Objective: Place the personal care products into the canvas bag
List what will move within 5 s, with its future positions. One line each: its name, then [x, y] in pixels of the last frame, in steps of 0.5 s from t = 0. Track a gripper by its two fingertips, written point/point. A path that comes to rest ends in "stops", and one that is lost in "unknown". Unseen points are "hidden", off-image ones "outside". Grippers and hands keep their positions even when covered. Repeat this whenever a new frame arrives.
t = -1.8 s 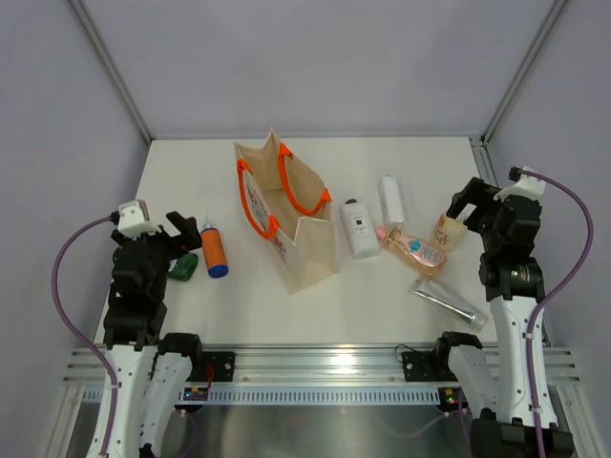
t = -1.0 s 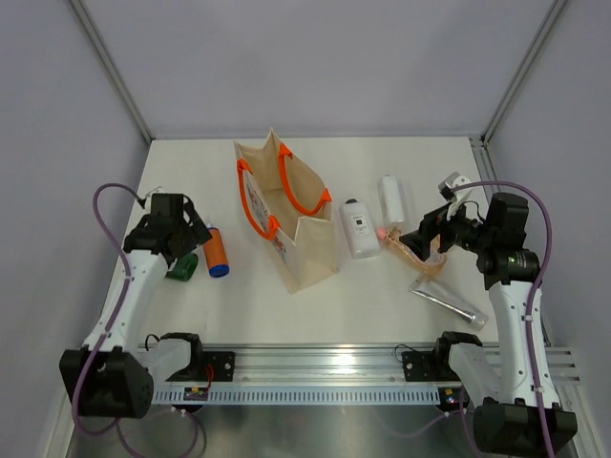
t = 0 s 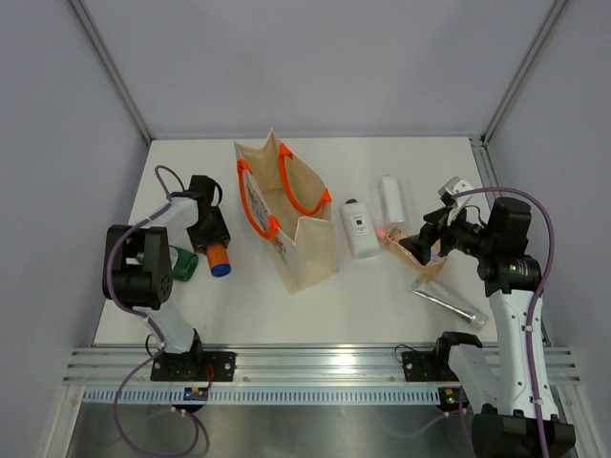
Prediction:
orange spray bottle with blue base: [215, 249] [236, 210] [269, 169] [287, 193] hidden hidden [298, 217] stops
plain white bottle: [391, 200] [391, 200] [391, 200] [391, 200] [391, 200] [391, 200] [391, 200] [391, 200] [399, 194] [366, 158] [314, 156]
robot's left gripper: [208, 251]/[224, 245] [228, 206]/[245, 200] [261, 148]/[279, 141] [285, 195]/[302, 193] [291, 210]/[311, 205] [293, 207]/[322, 203] [244, 171]/[279, 173] [206, 253]/[239, 244] [198, 263]/[226, 245] [196, 267]/[223, 248] [191, 277]/[216, 255]
robot's right gripper: [401, 240]/[424, 217] [401, 240]/[424, 217] [401, 240]/[424, 217] [402, 239]/[425, 217] [402, 239]/[425, 217] [400, 237]/[424, 219] [383, 192]/[414, 189] [378, 205]/[406, 203] [387, 210]/[402, 209] [378, 153]/[393, 145] [285, 167]/[296, 155]

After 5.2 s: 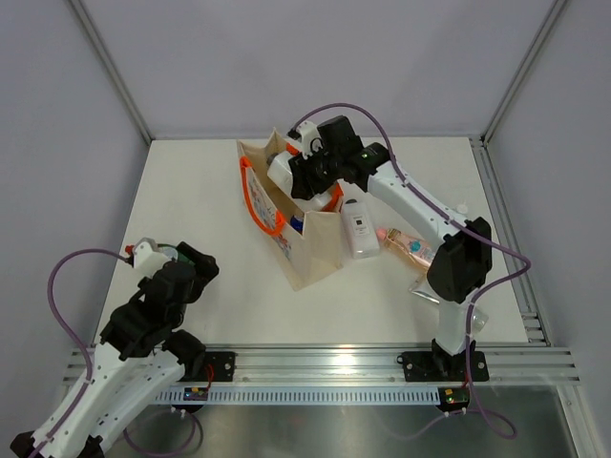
orange spray bottle with blue base: [297, 220] [278, 223] [274, 224] hidden hidden hidden hidden hidden hidden hidden hidden
plain white bottle: [298, 181] [283, 203] [290, 215] [293, 216] [293, 216] [293, 216] [293, 216] [293, 216] [293, 216] [293, 216] hidden
green bottle with red cap: [166, 260] [166, 260] [166, 260] [166, 260] [166, 259] [165, 257] [176, 251] [203, 234] [227, 195] [270, 154] [286, 188]
robot's left gripper: [185, 280]/[211, 257] [186, 283]/[212, 259] [179, 284]/[197, 255] [163, 272]/[180, 243] [160, 269]/[178, 243] [165, 271]/[181, 249] [178, 266]/[195, 243] [205, 242]/[218, 223] [232, 206]/[245, 192] [272, 168]/[293, 156] [278, 201]/[305, 195]
robot's right gripper: [292, 195]/[304, 186] [284, 220]/[295, 211] [286, 214]/[303, 191] [333, 216]/[346, 182] [342, 244]/[351, 209] [339, 244]/[347, 211] [339, 245]/[344, 212] [321, 246]/[321, 213] [330, 233]/[334, 198] [359, 230]/[370, 196] [362, 235]/[374, 203]

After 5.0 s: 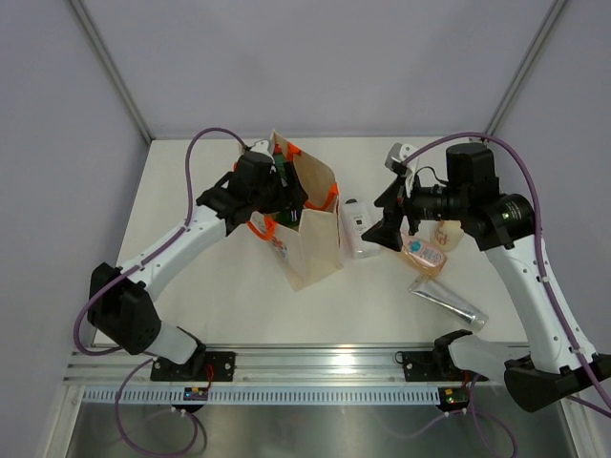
green bottle with red cap: [286, 188] [291, 192] [304, 199] [304, 199] [304, 199] [304, 199] [304, 199] [304, 199] hidden hidden hidden
cream pump bottle: [450, 230] [450, 230] [450, 230] [450, 230] [450, 229] [441, 214] [427, 190] [335, 165] [294, 190] [286, 203] [289, 204]
robot's left gripper: [278, 202]/[305, 195] [275, 201]/[305, 197] [266, 180]/[299, 178] [219, 201]/[253, 204] [215, 229]/[248, 232] [219, 230]/[251, 232] [217, 234]/[248, 237] [210, 238]/[242, 239] [204, 238]/[237, 239] [207, 237]/[240, 240] [212, 238]/[244, 242]
robot's right gripper: [362, 235]/[374, 203] [365, 228]/[381, 201] [377, 210]/[403, 192] [440, 213]/[476, 214] [437, 222]/[468, 227] [438, 222]/[466, 224] [430, 207]/[458, 204] [313, 153]/[332, 128] [288, 199]/[300, 181] [278, 218]/[291, 199] [280, 192]/[295, 169]

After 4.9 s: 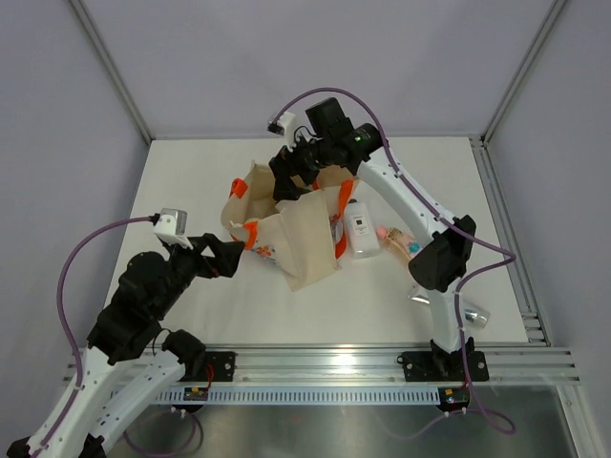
peach bottle with pink cap: [413, 250] [413, 250] [415, 251] [420, 250] [415, 236] [324, 160] [297, 167] [290, 188] [288, 203] [286, 213] [286, 212]
robot's left gripper: [211, 237]/[243, 242] [218, 240]/[249, 245] [217, 241]/[248, 246] [218, 241]/[249, 246] [218, 241]/[249, 246] [216, 241]/[246, 246] [213, 244]/[244, 249] [216, 243]/[247, 247] [214, 243]/[245, 248] [228, 243]/[257, 249] [233, 243]/[261, 251]
robot's right gripper: [275, 197]/[290, 175] [362, 219]/[381, 195] [391, 252]/[412, 231] [401, 258]/[420, 241] [397, 241]/[411, 230] [314, 170]/[324, 148] [271, 161]/[282, 141] [284, 208]/[287, 185] [291, 226]/[294, 207] [288, 212]/[299, 186] [355, 185]/[385, 173]

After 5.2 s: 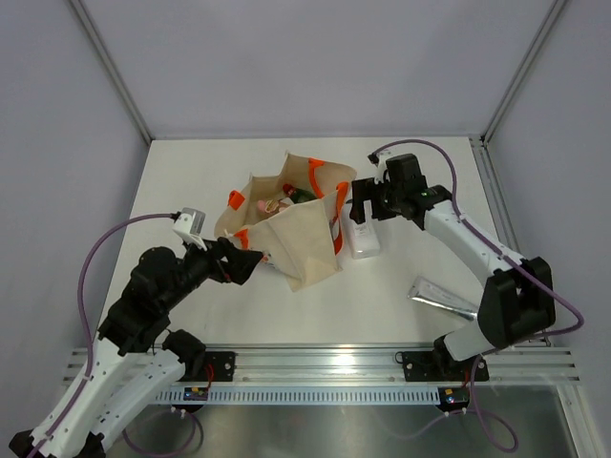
white labelled bottle with dark cap: [359, 229] [359, 229] [367, 227] [379, 225] [359, 167] [323, 173] [296, 198] [295, 200] [298, 204] [306, 195] [306, 195]
robot's left gripper: [234, 244]/[261, 252] [234, 247]/[261, 255] [235, 249]/[262, 256] [234, 250]/[260, 257] [234, 250]/[260, 257] [232, 253]/[259, 259] [232, 253]/[259, 259] [231, 254]/[258, 260] [242, 252]/[268, 260] [280, 253]/[300, 269] [343, 274]/[360, 298]
robot's right gripper: [352, 215]/[381, 209] [346, 228]/[373, 227] [347, 233]/[375, 231] [366, 227]/[389, 228] [365, 174]/[384, 156] [294, 184]/[295, 155] [304, 218]/[300, 190] [301, 228]/[300, 205] [298, 210]/[302, 180] [365, 178]/[384, 155] [424, 250]/[446, 229]

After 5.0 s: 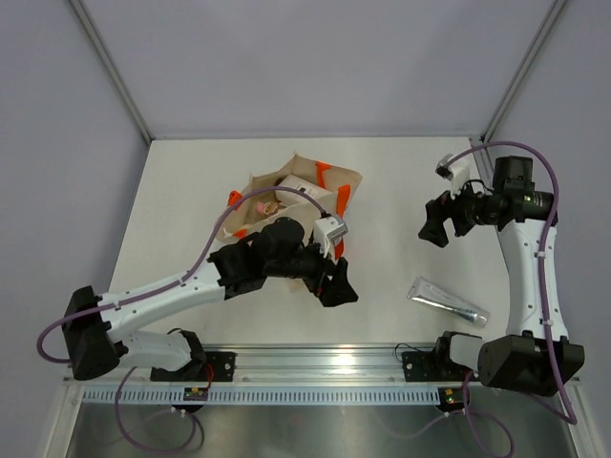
silver tube: [448, 302] [448, 302] [447, 301] [444, 300] [434, 290] [408, 251] [386, 226] [378, 212] [368, 212] [316, 188] [278, 176]
robot's left gripper: [340, 272]/[357, 295] [350, 285]/[367, 310] [327, 285]/[344, 310] [322, 285]/[339, 310] [319, 283]/[336, 308] [327, 281]/[345, 305] [356, 233]/[384, 250] [369, 219]/[395, 230] [377, 224]/[384, 227] [324, 204]/[330, 207] [281, 178]/[287, 183]
robot's right gripper: [420, 235]/[443, 215] [441, 304]/[458, 278] [438, 307]/[452, 281] [434, 312]/[449, 288] [432, 307]/[443, 291] [398, 257]/[410, 244] [373, 225]/[384, 216] [368, 212]/[376, 206] [366, 209]/[378, 197] [396, 189]/[412, 167] [391, 221]/[403, 200]

